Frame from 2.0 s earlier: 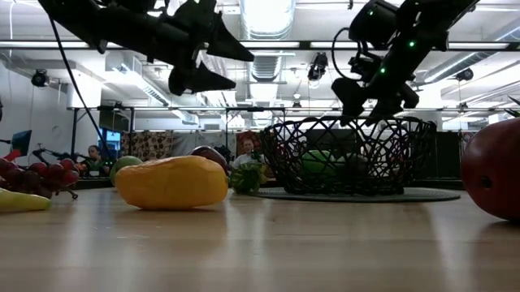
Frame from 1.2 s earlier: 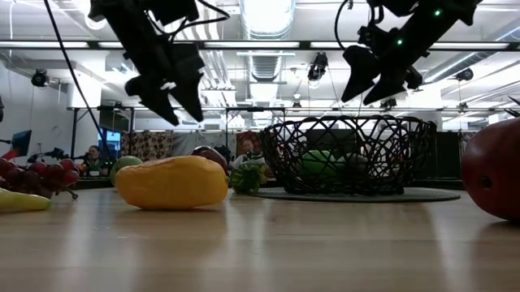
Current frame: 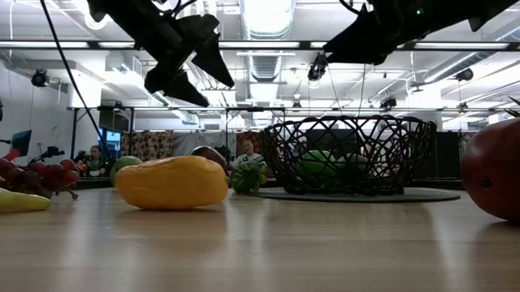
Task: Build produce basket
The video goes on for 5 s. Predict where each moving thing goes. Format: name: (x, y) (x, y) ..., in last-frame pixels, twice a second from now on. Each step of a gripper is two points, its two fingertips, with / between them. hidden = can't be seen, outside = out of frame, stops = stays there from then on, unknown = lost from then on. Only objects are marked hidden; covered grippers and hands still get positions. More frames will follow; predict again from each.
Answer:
green pear: (128, 172) (128, 172) (128, 172) (128, 172) (128, 172) (128, 172) (128, 172) (127, 172) (134, 159) (197, 68) (224, 34)
robot's left gripper: (207, 105)/(229, 87) (192, 115)/(215, 101) (203, 111)/(212, 113) (149, 131)/(160, 141) (151, 146)/(167, 152) (142, 165)/(152, 178) (136, 171)/(145, 185) (135, 173)/(141, 185) (146, 158)/(153, 168) (208, 65)/(218, 60) (222, 20)/(228, 8)
robot's right gripper: (323, 49)/(327, 59) (324, 49)/(328, 60) (325, 51)/(328, 61) (325, 51)/(328, 61) (325, 51)/(328, 61) (325, 51)/(328, 61) (325, 52)/(328, 61) (325, 52)/(328, 61) (325, 52)/(328, 61) (313, 35)/(313, 48) outside/(287, 6)

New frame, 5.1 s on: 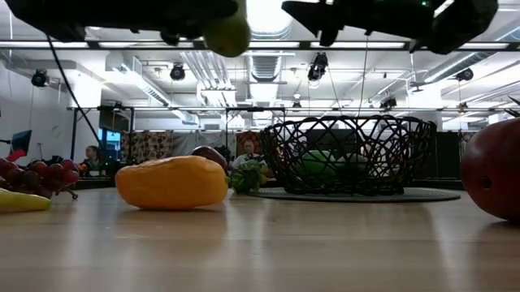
green pear: (227, 30) (257, 31) (262, 31) (262, 35) (283, 43) (321, 82) (353, 125) (357, 141) (352, 153) (349, 158) (348, 158)
robot's left gripper: (229, 21)/(236, 9) (258, 25)/(270, 14) (260, 22)/(272, 9) (260, 24)/(272, 12) (249, 33)/(263, 32) (216, 19)/(228, 19) (202, 23)/(212, 23) (201, 25)/(211, 25) stops
robot's right gripper: outside/(281, 3) outside/(259, 7) outside/(257, 5) outside/(256, 8) (260, 20)/(264, 30) (309, 64)/(318, 68) (342, 124)/(354, 128) (333, 124)/(345, 126) (330, 135)/(346, 137) (330, 132)/(346, 134) (334, 111)/(350, 114)

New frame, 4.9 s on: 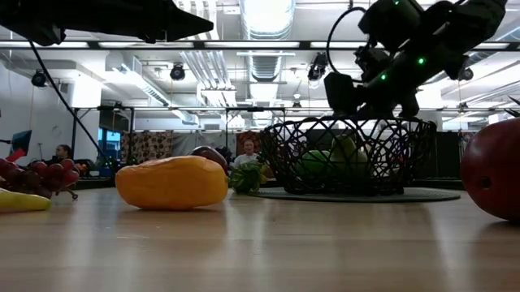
dark red apple: (206, 170) (206, 170) (206, 170) (206, 170) (206, 170) (207, 169) (209, 169) (211, 169) (214, 169) (220, 129) (226, 76)
robot's left gripper: (201, 26)/(211, 27) (204, 32)/(213, 32) (214, 59)/(224, 49) (210, 100)/(218, 92) (202, 129)/(198, 137) (197, 132)/(162, 154) (210, 139)/(176, 166) (218, 158)/(185, 186) (219, 157)/(189, 183) (223, 123)/(207, 146) (216, 75)/(221, 66)
robot's right gripper: (333, 118)/(350, 120) (322, 72)/(330, 79) (340, 11)/(331, 28) (345, 17)/(334, 30) (349, 32)/(337, 43) (348, 33)/(337, 45) (344, 27)/(334, 41) (344, 27)/(334, 41) (345, 30)/(335, 44) (346, 32)/(336, 46) (342, 17)/(333, 32)

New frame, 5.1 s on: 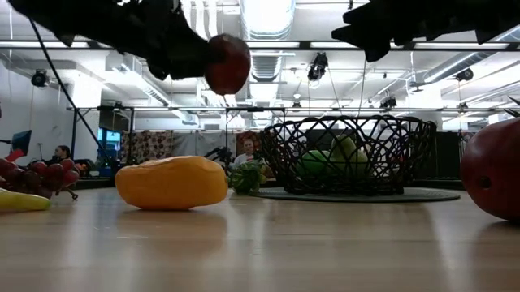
dark red apple: (227, 65) (228, 65) (228, 65) (237, 75) (247, 84) (251, 87) (252, 85) (253, 83) stops
robot's left gripper: (217, 70)/(222, 58) (218, 72)/(222, 59) (218, 72)/(222, 59) (219, 72)/(222, 59) (236, 89)/(242, 79) (242, 87)/(248, 78) (242, 86)/(248, 78) (243, 83)/(247, 82) (245, 78)/(250, 74) stops
robot's right gripper: (342, 17)/(333, 31) (342, 15)/(333, 30) (342, 15)/(333, 30) (339, 20)/(331, 37) (296, 9)/(294, 25) (262, 15)/(263, 29) (250, 18)/(253, 32) (244, 37)/(247, 48) (239, 51)/(240, 52) stops

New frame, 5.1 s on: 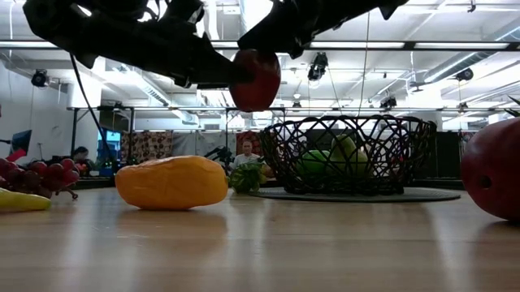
dark red apple: (254, 80) (254, 81) (254, 82) (254, 83) (254, 83) (265, 161) (251, 167) (248, 170) (249, 170) (255, 170) (256, 170)
robot's left gripper: (244, 78)/(249, 74) (244, 77)/(249, 73) (245, 77)/(250, 73) (244, 78)/(249, 74) (244, 78)/(249, 74) (244, 78)/(250, 71) (240, 93)/(244, 89) (247, 135)/(238, 135) (245, 138)/(240, 141) (252, 132)/(226, 144) (255, 156)/(235, 171)
robot's right gripper: (240, 51)/(241, 54) (257, 53)/(257, 57) (253, 51)/(253, 51) (253, 51)/(253, 51) (253, 51)/(253, 51) (254, 55)/(254, 55) (268, 64)/(268, 64) (311, 56)/(311, 56) (339, 48)/(339, 48) (324, 56)/(324, 56) (324, 55)/(323, 55)

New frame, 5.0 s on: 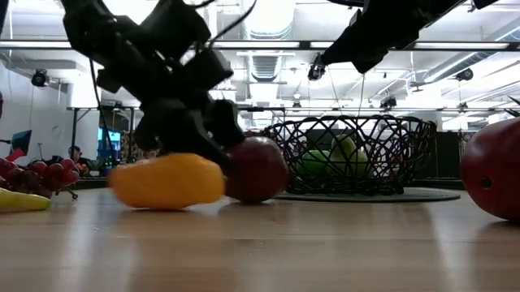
dark red apple: (256, 170) (261, 166) (266, 121) (266, 88) (263, 60) (261, 33) stops
yellow-orange mango: (167, 182) (121, 188) (112, 190) stops
robot's left gripper: (255, 156)/(235, 171) (261, 167)/(248, 183) (267, 125)/(260, 131) (259, 56)/(253, 49) (260, 46)/(254, 38) (260, 34)/(254, 24) (261, 30)/(255, 18) (260, 34)/(257, 24) (260, 35)/(258, 25) stops
robot's right gripper: (324, 55)/(323, 55) (324, 57)/(324, 57) (313, 45)/(313, 45) outside outside outside outside outside outside outside outside

